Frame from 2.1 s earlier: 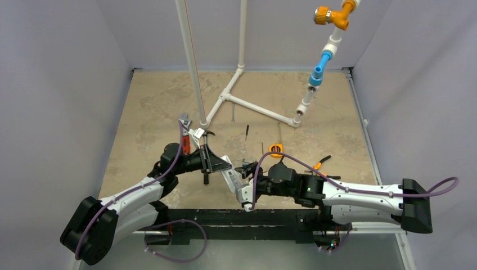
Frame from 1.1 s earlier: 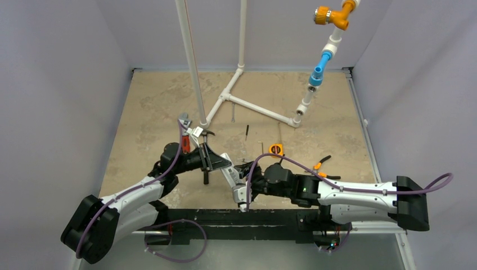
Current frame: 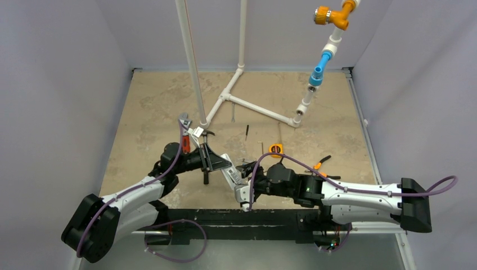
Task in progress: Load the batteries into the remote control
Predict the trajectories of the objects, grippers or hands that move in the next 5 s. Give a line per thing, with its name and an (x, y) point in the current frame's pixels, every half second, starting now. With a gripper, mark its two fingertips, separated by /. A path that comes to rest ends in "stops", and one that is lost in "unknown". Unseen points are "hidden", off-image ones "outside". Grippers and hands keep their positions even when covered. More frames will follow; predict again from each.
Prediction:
white remote control: (232, 172) (232, 173) (231, 173) (228, 174) (227, 175) (227, 176) (227, 177) (227, 177) (227, 177) (227, 176) (224, 179)
white battery cover: (236, 178) (241, 191) (255, 233) (257, 236) (257, 238) (257, 238) (257, 238) (257, 238) (258, 233) hidden (265, 191)
robot's right gripper: (238, 184)/(236, 168) (238, 190)/(237, 171) (239, 179)/(246, 159) (253, 191)/(265, 182) (258, 226)/(271, 221) (262, 232)/(268, 231) (262, 236)/(267, 235) (263, 238)/(266, 237) (264, 234)/(266, 234) (268, 196)/(270, 196) (263, 177)/(274, 177)

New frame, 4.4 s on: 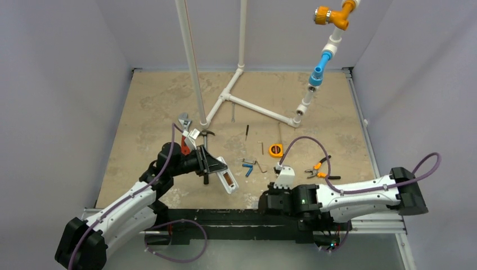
white remote control: (227, 175) (224, 178) (222, 181) (221, 184) (221, 184) (221, 179) (222, 173) (227, 171) (229, 169) (235, 168) (237, 168)
blue battery: (249, 172) (249, 172) hidden hidden hidden hidden (246, 160) (250, 162) (252, 163) (260, 175) (267, 186)
robot's left gripper: (225, 167)/(226, 166) (222, 168)/(224, 167) (220, 173)/(222, 172) (220, 175)/(222, 175) (220, 175)/(222, 175) (221, 171)/(223, 172) (221, 163)/(222, 166) (227, 162)/(228, 165) (228, 160)/(228, 164) (233, 159)/(233, 160) (237, 158)/(237, 159)
robot's right gripper: (266, 203)/(268, 203) (267, 181)/(278, 181) (247, 176)/(254, 177) (244, 174)/(251, 175) (248, 172)/(249, 173) (250, 168)/(251, 168) (248, 164)/(249, 163) (253, 167)/(254, 166) (254, 167)/(255, 166) (269, 169)/(270, 169) (262, 162)/(264, 161)

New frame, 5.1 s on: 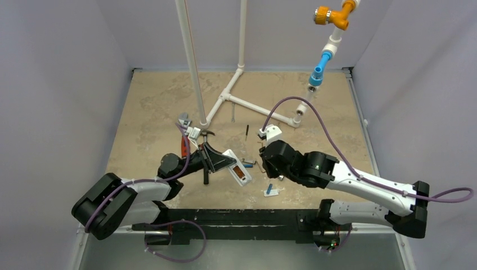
blue battery: (269, 189) (269, 189) (268, 188) (267, 187) (266, 186) (264, 178) (263, 169) (261, 160) (250, 158) (239, 161) (235, 165)
robot's left gripper: (236, 158)/(236, 159) (235, 160)/(235, 161) (235, 161)/(235, 162) (235, 162)/(235, 163) (235, 162)/(236, 163) (236, 163)/(235, 165) (230, 162)/(231, 166) (229, 165)/(230, 168) (233, 161)/(234, 162) stops
robot's right gripper: (264, 164)/(267, 163) (272, 183)/(279, 183) (267, 182)/(273, 183) (267, 185)/(271, 185) (265, 183)/(267, 183) (265, 165)/(266, 165) (267, 160)/(268, 160) (262, 157)/(263, 157) (252, 154)/(253, 153) (238, 161)/(239, 160) (235, 164)/(236, 162)

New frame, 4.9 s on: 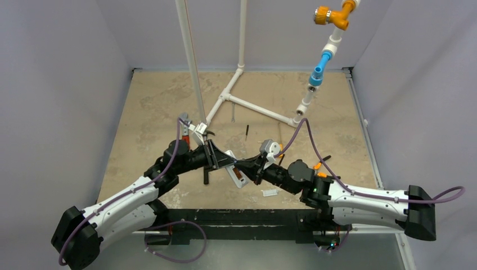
blue battery: (235, 164) (236, 168) (237, 171) (238, 172) (238, 172) (238, 172) (238, 173) (239, 174) (240, 174) (240, 176) (240, 180)
robot's left gripper: (234, 160)/(236, 160) (234, 161)/(236, 160) (235, 161)/(237, 160) (235, 161)/(237, 160) (235, 160)/(237, 159) (235, 161)/(237, 160) (235, 161)/(237, 160) (236, 162)/(238, 161) (236, 161)/(238, 161) (237, 163)/(238, 162) (237, 169)/(239, 169)
robot's right gripper: (235, 163)/(236, 162) (236, 166)/(237, 165) (237, 167)/(238, 166) (239, 169)/(239, 168) (238, 167)/(240, 165) (238, 168)/(242, 163) (238, 169)/(244, 162) (240, 171)/(246, 162) (242, 173)/(249, 164) (243, 173)/(250, 163) (247, 179)/(253, 164)

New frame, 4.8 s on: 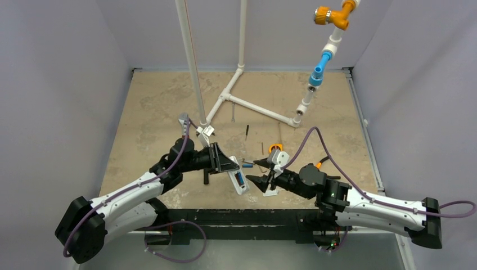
white remote control: (238, 175) (237, 178) (237, 181) (237, 183) (237, 184) (237, 184) (238, 185) (238, 185) (238, 184) (236, 181) (229, 178)
blue battery: (240, 179) (239, 182) (239, 185) (239, 187) (239, 188) (239, 189) (240, 189) (240, 189) (240, 188) (238, 185) (231, 182)
robot's left gripper: (237, 167)/(239, 166) (238, 172)/(240, 172) (239, 174)/(241, 174) (239, 175)/(241, 175) (240, 175)/(241, 175) (240, 176)/(241, 176) (240, 176)/(241, 176) (241, 176)/(242, 176) (241, 174)/(242, 174) (240, 173)/(242, 173) (227, 165)/(229, 165)
robot's right gripper: (246, 175)/(253, 162) (247, 184)/(250, 169) (240, 185)/(241, 176) (237, 187)/(238, 180) (237, 188)/(238, 181) (237, 187)/(237, 182) (237, 186)/(237, 183) (237, 187)/(238, 184) (240, 190)/(240, 187) (243, 192)/(243, 188) (253, 171)/(258, 162)

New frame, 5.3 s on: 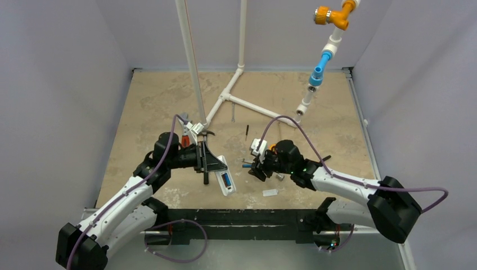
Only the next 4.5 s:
robot's right gripper: (248, 172)/(252, 161) (248, 175)/(248, 163) (246, 172)/(246, 164) (243, 170)/(244, 165) (244, 174)/(245, 169) (245, 173)/(248, 168) (247, 172)/(250, 164) (253, 174)/(252, 164) (253, 175)/(251, 166) (251, 172)/(250, 168)

